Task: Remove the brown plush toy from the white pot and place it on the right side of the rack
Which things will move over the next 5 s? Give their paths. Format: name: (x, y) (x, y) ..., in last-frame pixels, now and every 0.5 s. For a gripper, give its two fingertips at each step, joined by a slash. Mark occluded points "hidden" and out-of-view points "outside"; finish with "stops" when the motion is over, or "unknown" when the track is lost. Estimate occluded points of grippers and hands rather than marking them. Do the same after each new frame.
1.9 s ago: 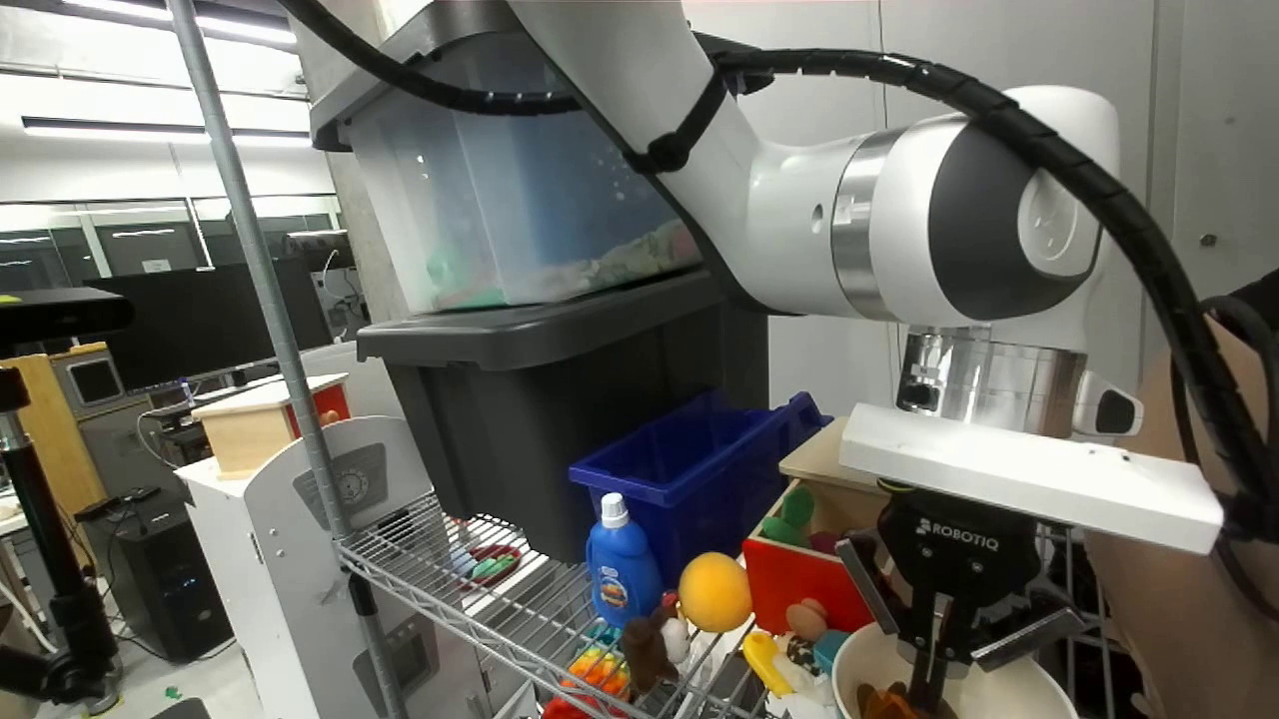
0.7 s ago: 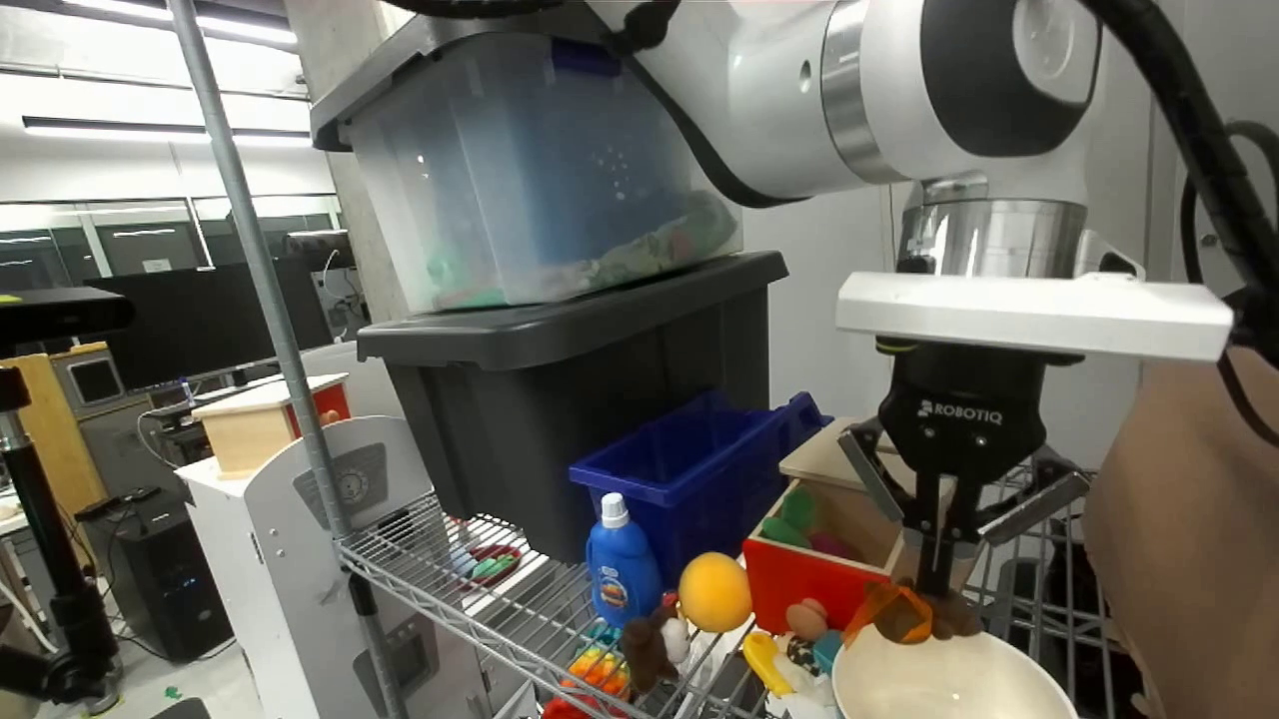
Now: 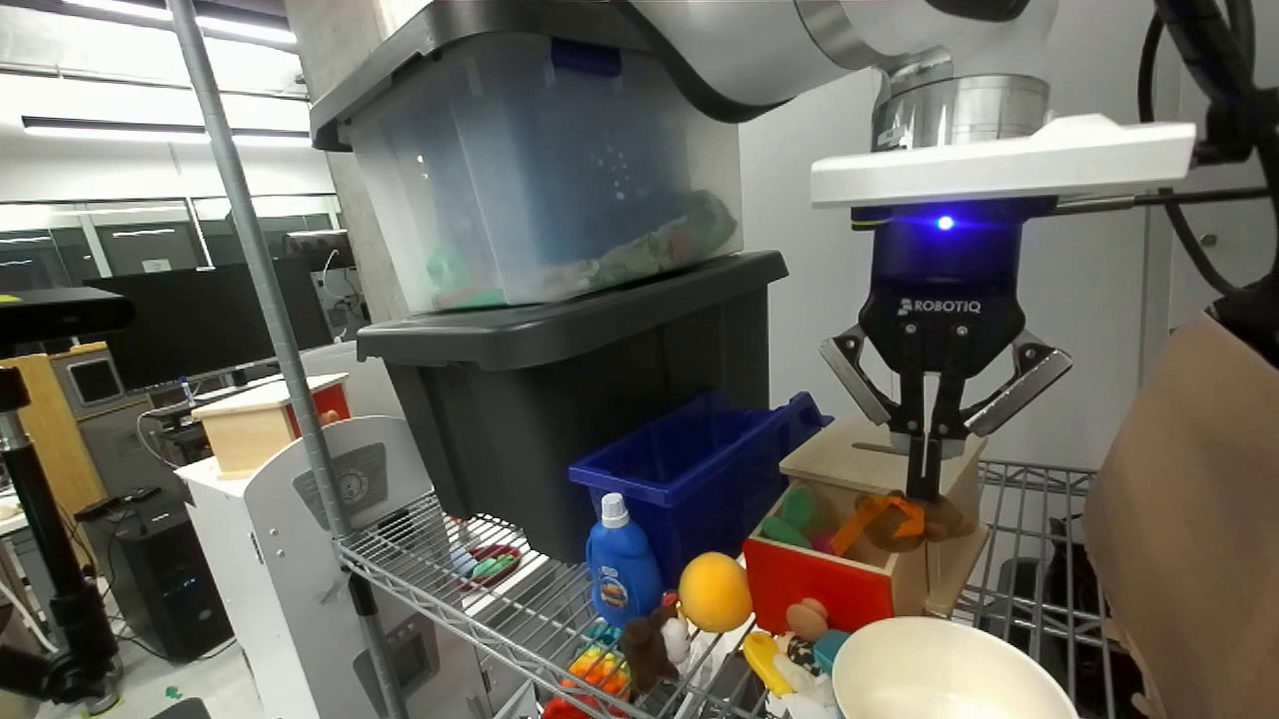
brown plush toy with orange ribbon: (911, 523) (910, 480) (948, 480) (1006, 502) (1048, 531) (1059, 581) (1047, 623) (1034, 660) (1030, 696) (1057, 705) (1122, 682)
gripper: (922, 496)/(917, 495) (924, 452)/(919, 452) (931, 439)/(926, 438) (1011, 469)/(1005, 468) (1070, 488)/(1063, 488) (1094, 537)/(1086, 536) (1066, 584)/(1058, 582) (1055, 603)/(1045, 600) (1077, 659)/(1064, 655) (1105, 689)/(1092, 684) (1168, 640)/(1153, 637)

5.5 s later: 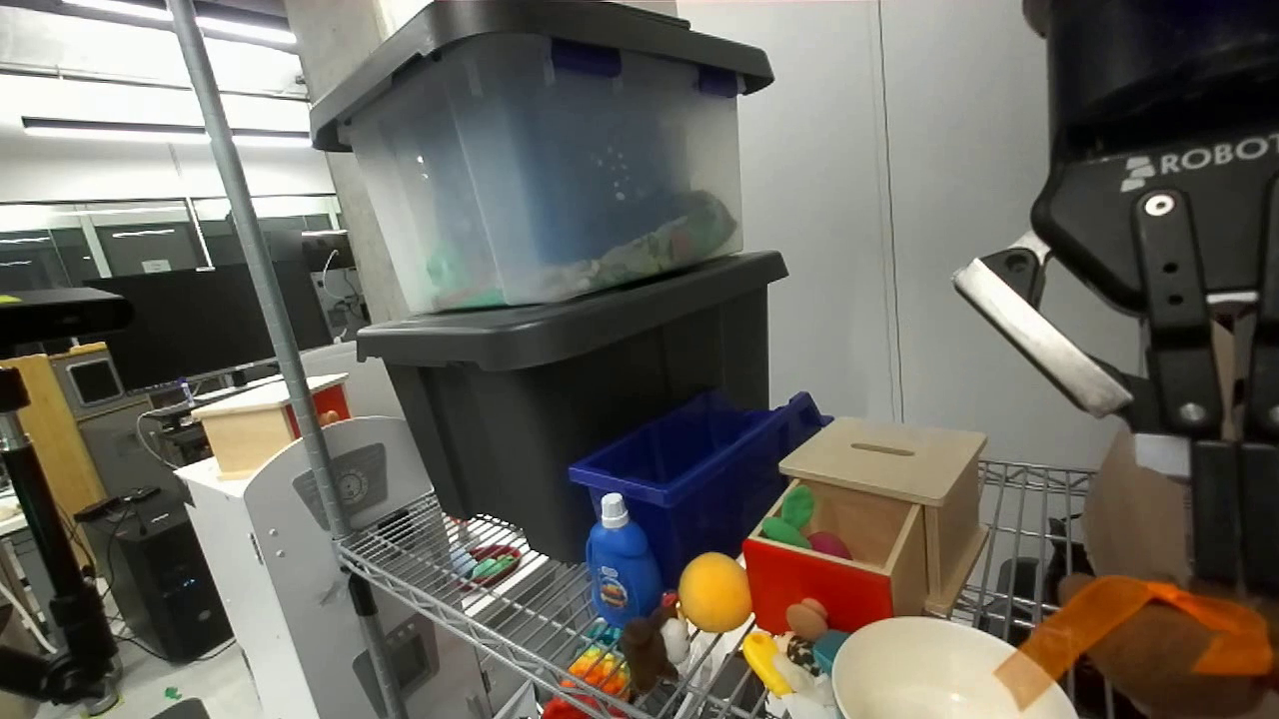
gripper: (1248, 582)/(1232, 579) outside outside outside outside outside outside outside/(1234, 399) outside/(1105, 344) (1274, 295)/(1025, 331) (1105, 328)/(918, 335)

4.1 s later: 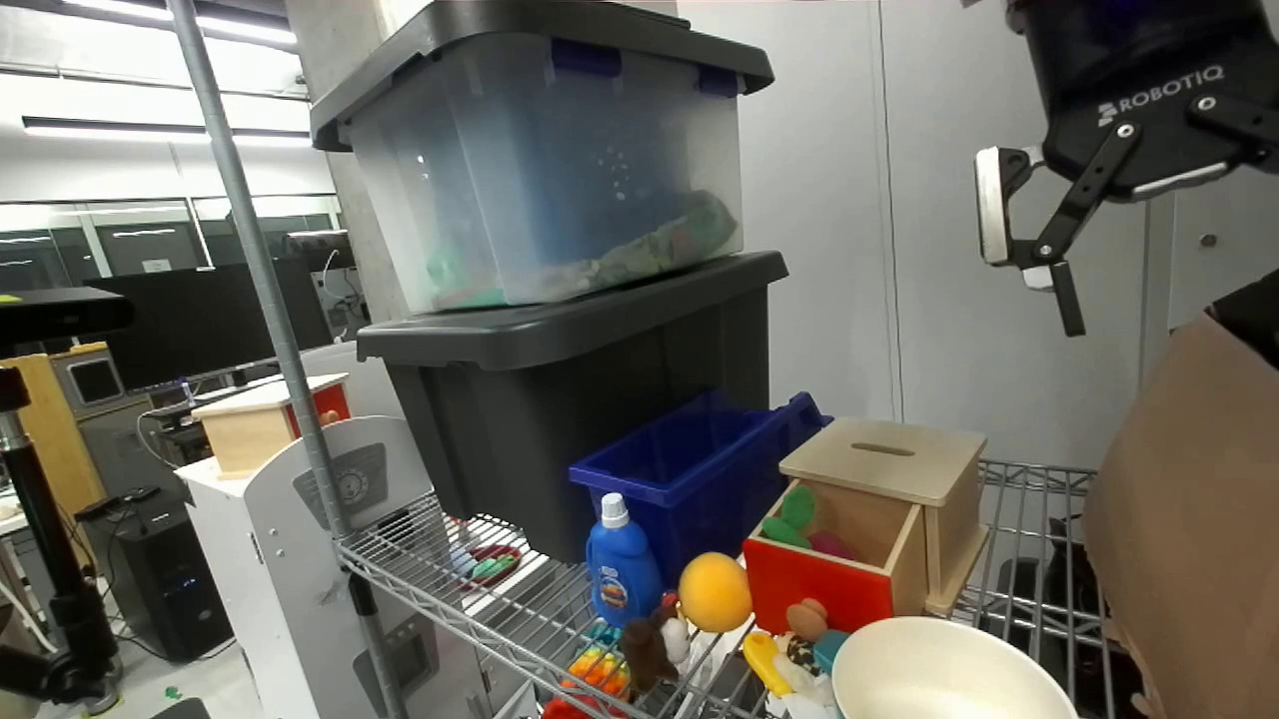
gripper: outside/(1085, 335) (1227, 308)/(996, 334) (1062, 326)/(889, 331) (926, 325)/(791, 328) (819, 311)/(708, 318) (717, 291)/(629, 303) (672, 290)/(592, 302) (607, 276)/(540, 291) (577, 275)/(518, 291) (564, 267)/(508, 285) (554, 267)/(501, 286)

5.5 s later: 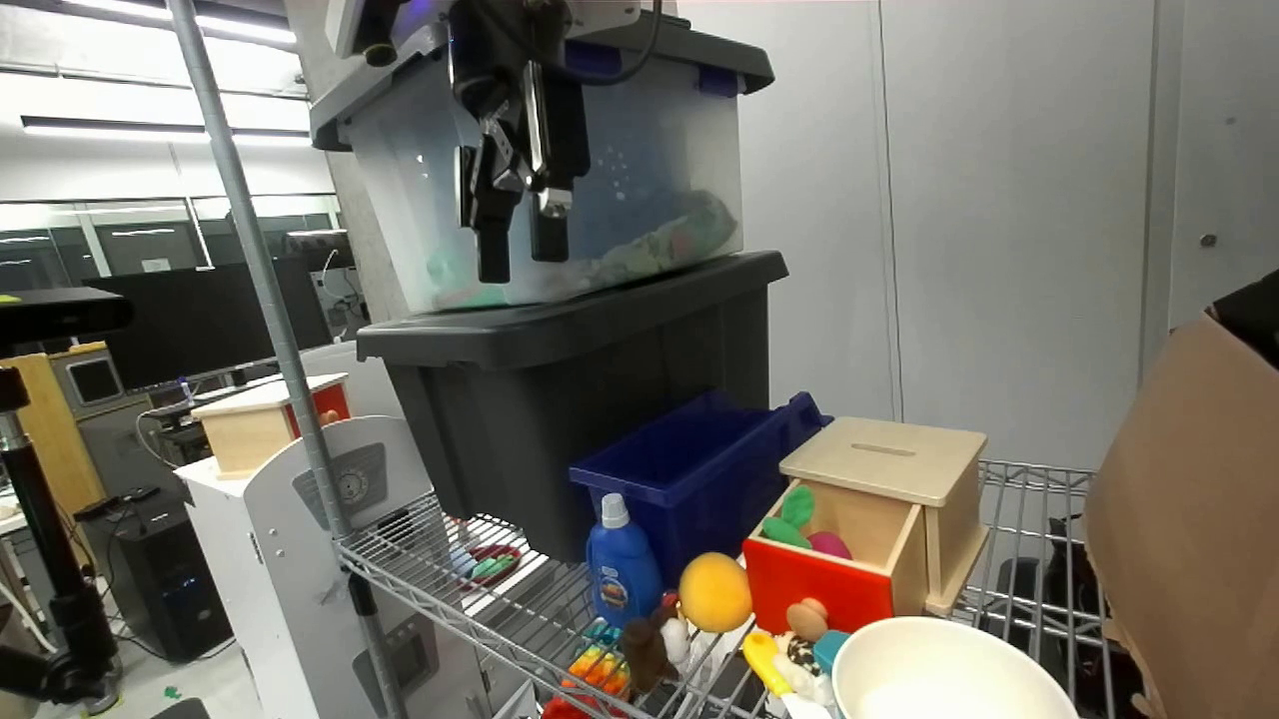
gripper: (546, 262)/(496, 282) (528, 244)/(484, 268) (495, 243)/(460, 268) (475, 243)/(445, 268) (465, 247)/(438, 273) (465, 248)/(438, 273) (467, 246)/(439, 272) (491, 246)/(457, 272) (499, 242)/(464, 271) (518, 238)/(482, 268) (504, 232)/(473, 267)

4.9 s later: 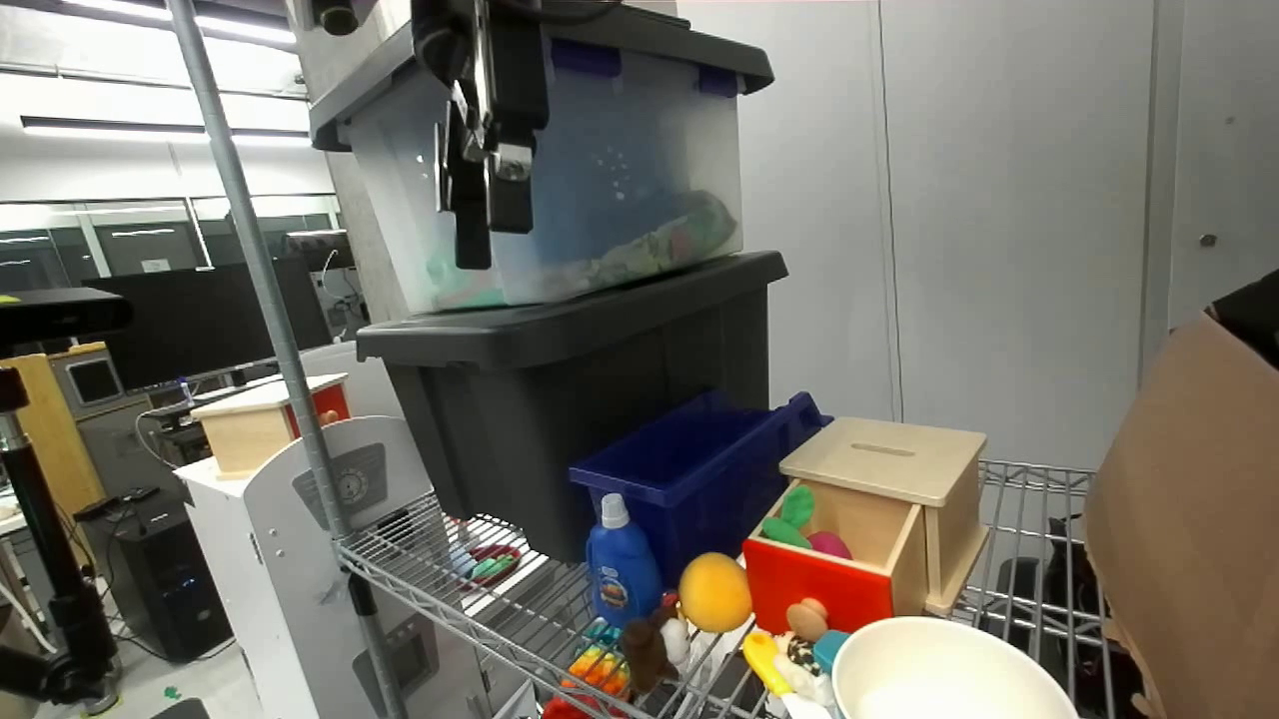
gripper: (508, 233)/(475, 267) (472, 227)/(449, 267) (445, 227)/(431, 269) (428, 223)/(422, 268) (442, 190)/(438, 247) (486, 167)/(452, 232) (508, 156)/(461, 225) stops

